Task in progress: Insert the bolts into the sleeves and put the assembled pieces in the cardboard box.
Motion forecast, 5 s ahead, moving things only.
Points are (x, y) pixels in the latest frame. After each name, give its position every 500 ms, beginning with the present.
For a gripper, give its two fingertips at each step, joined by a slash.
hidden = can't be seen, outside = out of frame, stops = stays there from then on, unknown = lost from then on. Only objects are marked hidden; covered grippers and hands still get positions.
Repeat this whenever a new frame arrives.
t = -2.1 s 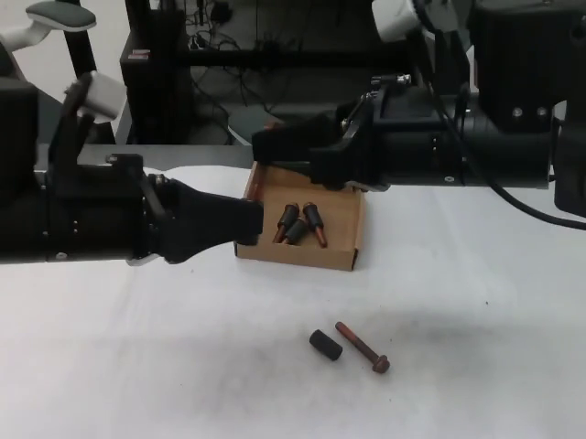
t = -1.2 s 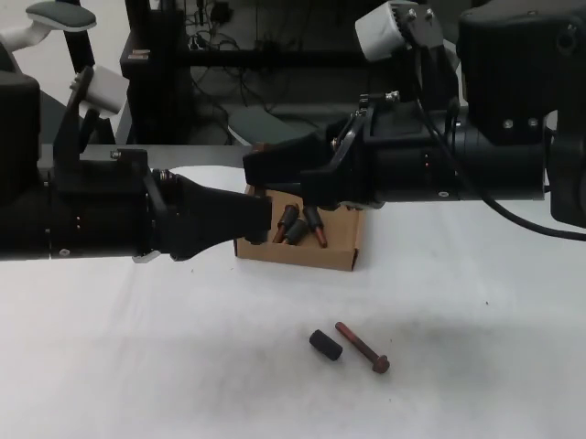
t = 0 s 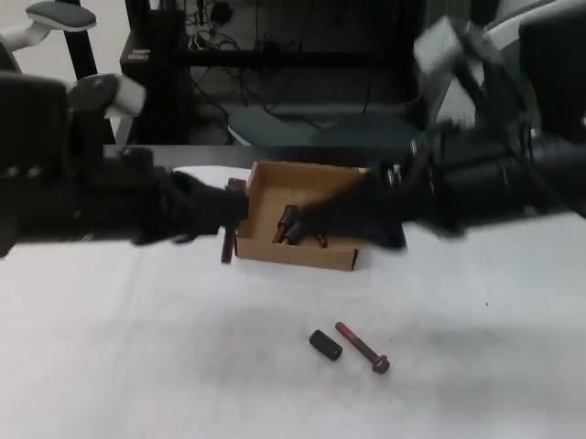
copper bolt: (232, 219) hidden (303, 214) (314, 224) (347, 219) (343, 219) (343, 219) (343, 219) (343, 219) (343, 219) hidden
black sleeve: (233, 209) (260, 170) (301, 203) (310, 214) (347, 211) (342, 212) (342, 212) (342, 212) (342, 212) (342, 212) hidden
robot's left gripper: (226, 204)/(241, 208) (263, 162)/(277, 161) (303, 201)/(317, 202) (281, 200)/(326, 207) (258, 208)/(305, 214) (196, 258)/(251, 266) (72, 309)/(141, 328) (73, 363)/(133, 391) stops
robot's right gripper: (308, 219)/(352, 204) (360, 329)/(400, 298) (360, 330)/(398, 297) (359, 330)/(397, 298) (375, 339)/(415, 303) (388, 342)/(432, 305) (415, 362)/(459, 327) (492, 423)/(537, 391) (452, 402)/(500, 377) (371, 360)/(409, 325) (347, 345)/(377, 308)

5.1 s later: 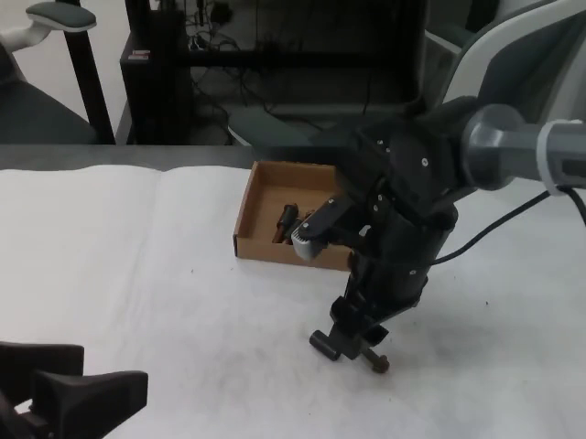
copper bolt: (363, 348) (363, 348) (362, 333) (361, 311) (365, 316) (374, 334) (386, 349) (369, 348) stops
black sleeve: (326, 345) (326, 345) (326, 345) (326, 345) (326, 345) (326, 345) (326, 345) (324, 345) (314, 349) stops
robot's left gripper: (74, 364)/(134, 391) (82, 307)/(142, 335) (82, 307)/(142, 336) (82, 307)/(142, 336) (82, 305)/(142, 338) (82, 301)/(142, 341) (82, 287)/(143, 327) (82, 285)/(143, 328) (82, 285)/(143, 328) (83, 293)/(143, 320) (84, 300)/(141, 311)
robot's right gripper: (348, 351)/(377, 313) (352, 368)/(378, 333) (362, 351)/(367, 344) (364, 311)/(363, 302) (371, 315)/(363, 307) (385, 347)/(374, 344) (384, 332)/(373, 332) (371, 347)/(360, 348) (396, 348)/(334, 348) (390, 300)/(335, 266) (334, 289)/(378, 254)

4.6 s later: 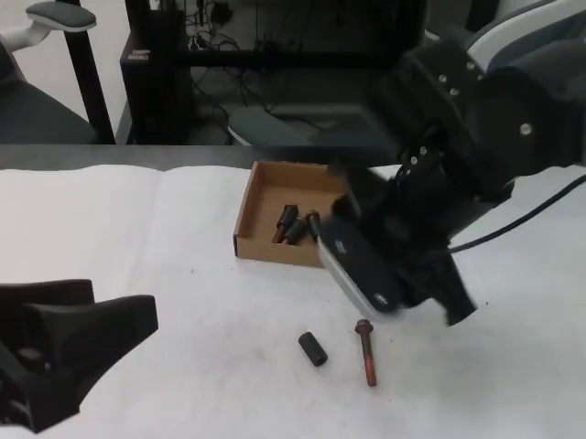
copper bolt: (367, 352) (367, 352) (367, 352) (367, 352) (367, 352) (367, 352) (369, 353) (367, 354) (406, 322) (444, 297) (472, 301)
robot's left gripper: (83, 297)/(142, 315) (84, 301)/(141, 311) (84, 301)/(141, 311) (84, 301)/(141, 311) (84, 301)/(141, 311) (84, 301)/(141, 311) (84, 301)/(141, 311) (84, 301)/(141, 311) (101, 313)/(150, 318) (183, 313)/(228, 295) (279, 337)/(321, 308)
robot's right gripper: (381, 296)/(337, 246) (335, 290)/(389, 267) (341, 315)/(403, 313) (334, 347)/(382, 343) (341, 336)/(373, 333) (343, 337)/(387, 332) (345, 351)/(388, 346) (358, 350)/(368, 349) (376, 293)/(387, 292) (433, 280)/(444, 279) (463, 292)/(474, 289)

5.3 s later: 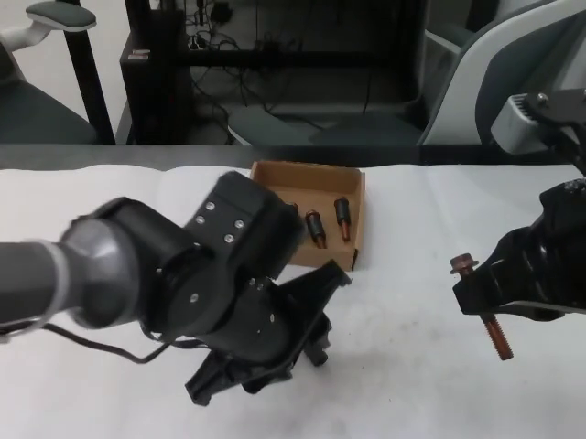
copper bolt: (483, 305) (490, 304) (485, 299) (478, 289) (478, 289) (478, 289) (478, 289) (480, 287) stops
black sleeve: (312, 349) (312, 349) (312, 349) (312, 349) (312, 349) (319, 348) (320, 348) (327, 344) stops
robot's left gripper: (287, 370)/(325, 338) (302, 369)/(337, 338) (295, 347)/(323, 322) (297, 370)/(325, 346) (301, 358)/(329, 334) (313, 346)/(316, 343) (318, 347)/(319, 346) (326, 338)/(347, 319) (330, 339)/(353, 321) (315, 353)/(338, 336) (317, 337)/(339, 319)
robot's right gripper: (469, 295)/(480, 291) (475, 292)/(486, 288) (471, 289)/(482, 285) (464, 277)/(474, 273) (464, 278)/(474, 273) (464, 278)/(474, 273) (464, 278)/(474, 273) (464, 277)/(474, 273) (466, 276)/(476, 271) stops

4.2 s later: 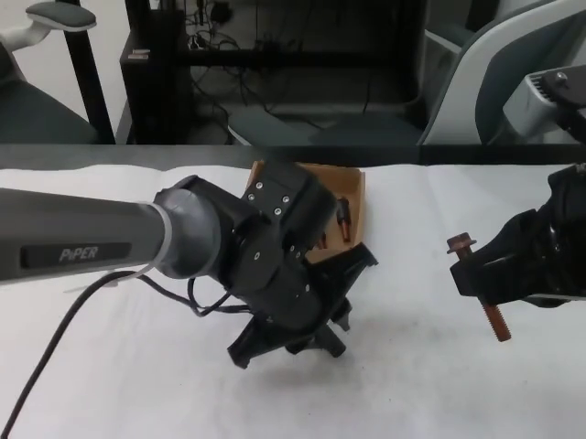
copper bolt: (481, 286) (482, 286) (483, 285) (483, 284) (489, 281) (491, 280) (492, 279) (492, 278) (435, 236) (369, 207) (304, 185)
black sleeve: (331, 341) (331, 341) (331, 341) (331, 341) (338, 340) (339, 342) (337, 346) (345, 323) (317, 309) (291, 298) (268, 285)
robot's left gripper: (325, 340)/(347, 323) (313, 353)/(336, 336) (317, 337)/(339, 318) (312, 333)/(333, 315) (330, 348)/(350, 328) (332, 358)/(349, 342) (333, 358)/(348, 344) (333, 332)/(353, 330) (309, 308)/(328, 310) (260, 282)/(274, 286) (248, 274)/(260, 276)
robot's right gripper: (466, 276)/(476, 271) (466, 276)/(476, 271) (468, 275)/(478, 269) (468, 275)/(478, 269) (473, 272)/(483, 266) (476, 270)/(486, 264) (476, 270)/(486, 264) (476, 270)/(486, 264) (427, 219)/(437, 217) (322, 158)/(331, 161) (261, 149)/(269, 152)

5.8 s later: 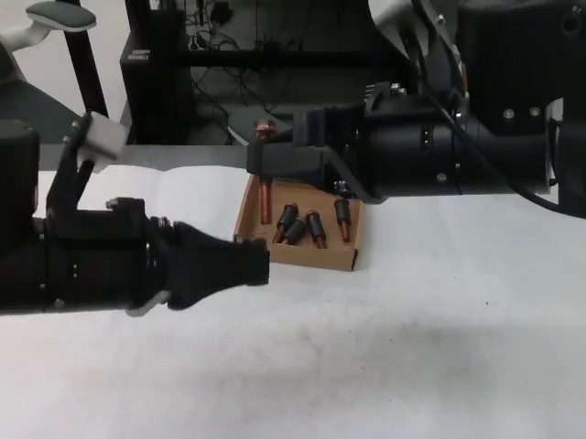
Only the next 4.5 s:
copper bolt: (266, 172) (265, 173) (265, 173) (257, 177) (248, 181) (236, 182) (239, 183) (243, 184) (246, 186) (250, 192)
black sleeve: (255, 262) (250, 289) (254, 270) (256, 263) (258, 255) (259, 246) (258, 260) stops
robot's left gripper: (249, 263)/(262, 264) (242, 287)/(255, 294) (247, 268)/(259, 276) (249, 259)/(261, 266) (249, 257)/(262, 264) (252, 246)/(264, 253) (251, 260)/(264, 267) stops
robot's right gripper: (257, 156)/(266, 158) (256, 157)/(264, 159) (256, 157)/(264, 159) (254, 157)/(263, 159) (243, 164)/(252, 165) (227, 165)/(237, 165) (224, 171)/(234, 171) (234, 164)/(244, 164) (237, 172)/(247, 171) (239, 179)/(249, 178)

